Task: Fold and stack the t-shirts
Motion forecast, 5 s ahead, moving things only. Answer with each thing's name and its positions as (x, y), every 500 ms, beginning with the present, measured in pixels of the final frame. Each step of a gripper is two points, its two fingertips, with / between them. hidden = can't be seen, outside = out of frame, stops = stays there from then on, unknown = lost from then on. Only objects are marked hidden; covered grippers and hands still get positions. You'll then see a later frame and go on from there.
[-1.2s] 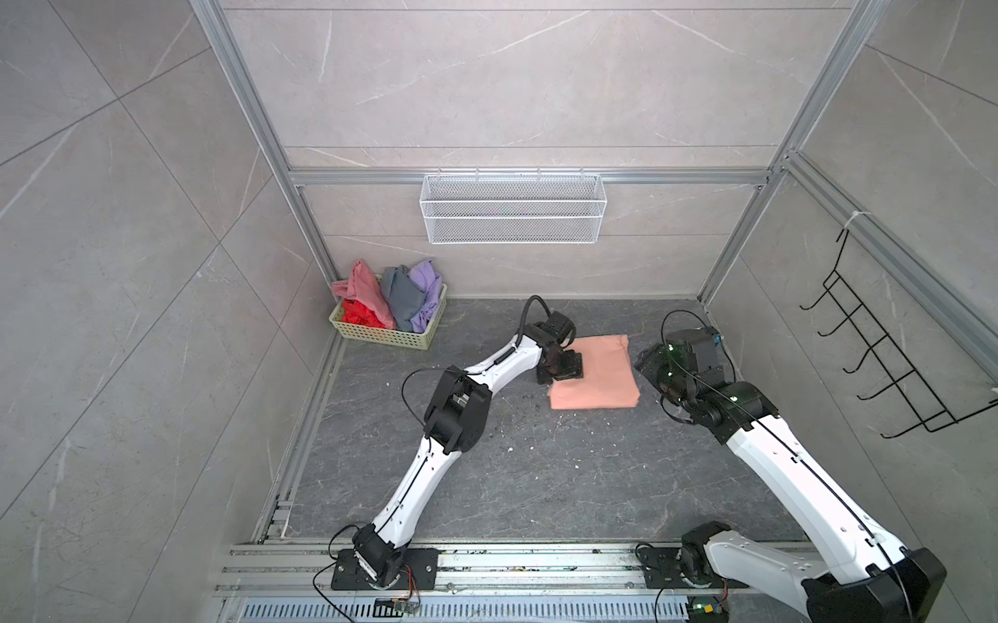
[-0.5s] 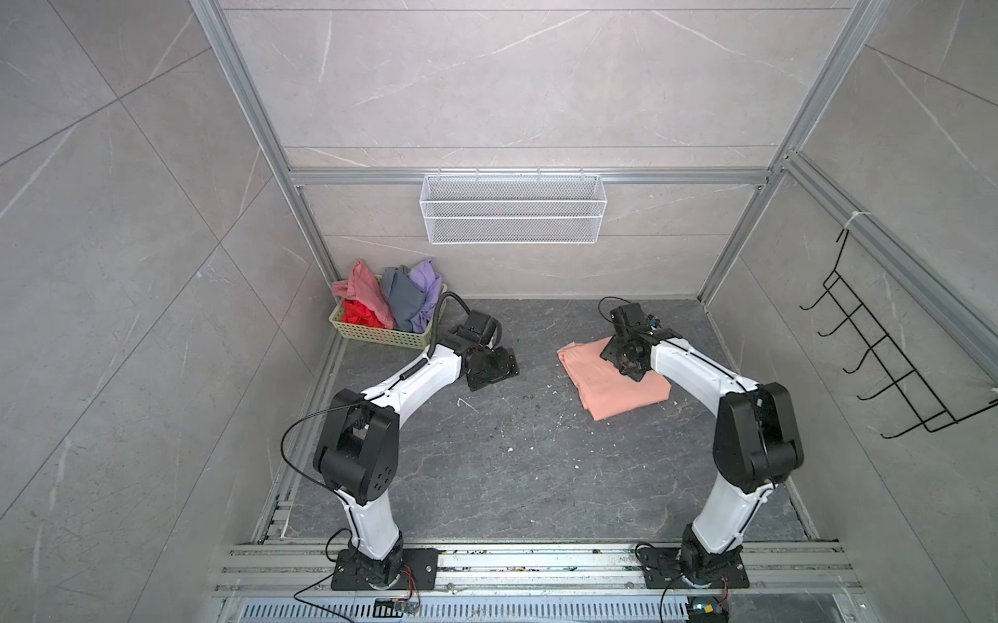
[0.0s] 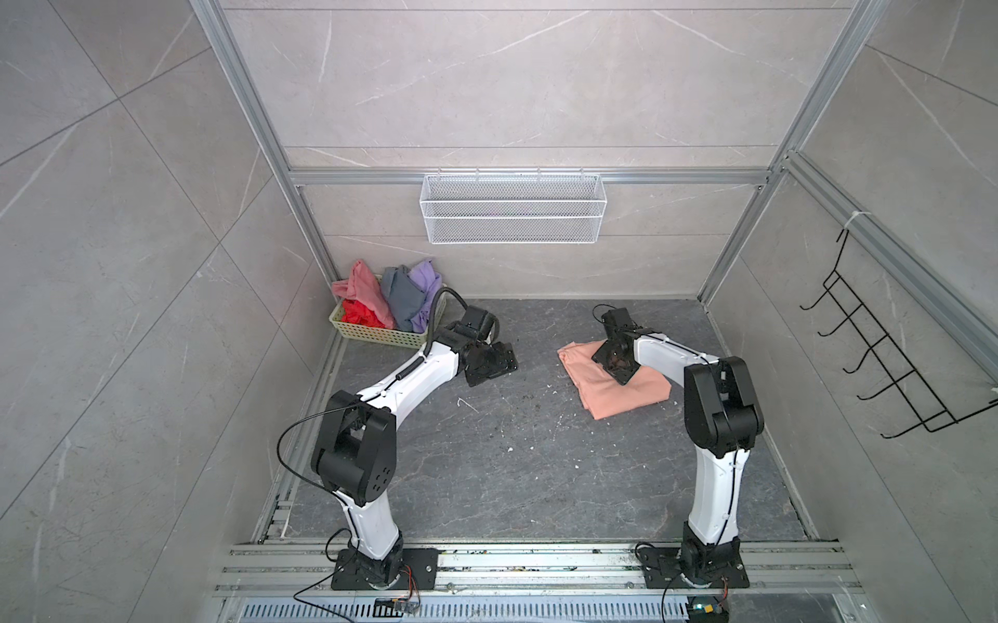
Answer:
folded salmon-pink t-shirt: (614, 378) (680, 407) (730, 442) stops
robot's left gripper: (490, 374)/(516, 364) (484, 371)/(510, 360) (483, 383)/(508, 370) (482, 379)/(508, 366) (462, 337)/(493, 326) (398, 327)/(435, 315) (374, 385)/(412, 372) (358, 412)/(396, 397) (364, 403)/(402, 393) stops
robot's right gripper: (601, 362)/(619, 377) (672, 393)/(687, 413) (721, 427)/(736, 450) (725, 431)/(743, 454) (720, 355)/(739, 379) (662, 330)/(693, 351) (631, 355)/(672, 366) (644, 337)/(689, 346) (649, 341)/(694, 350) (670, 356)/(714, 369) (649, 382)/(688, 390)

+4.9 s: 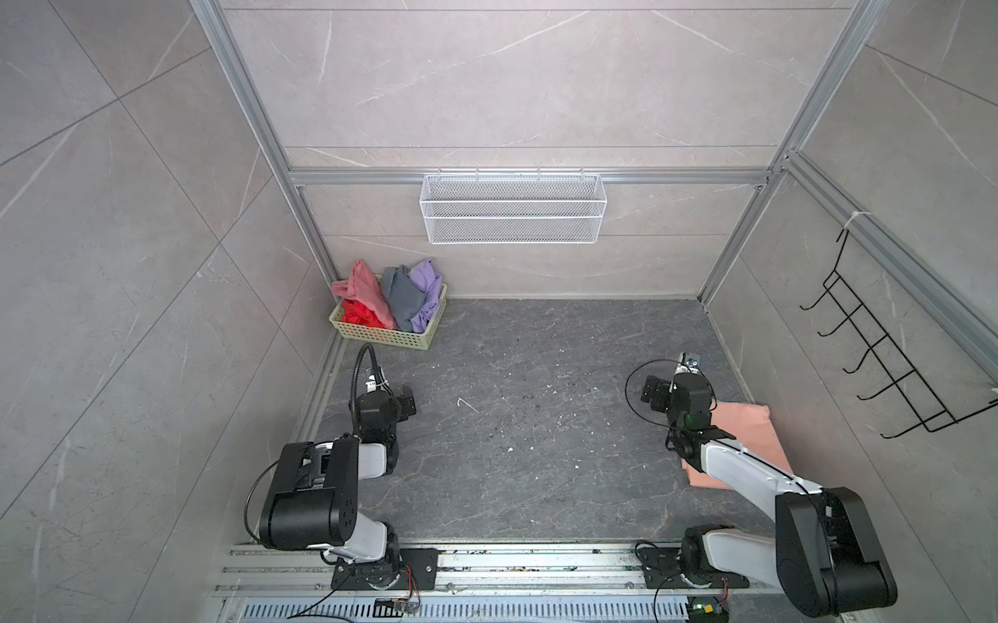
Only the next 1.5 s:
robot's right gripper: (652, 377)/(691, 386) (640, 382)/(677, 387) stops

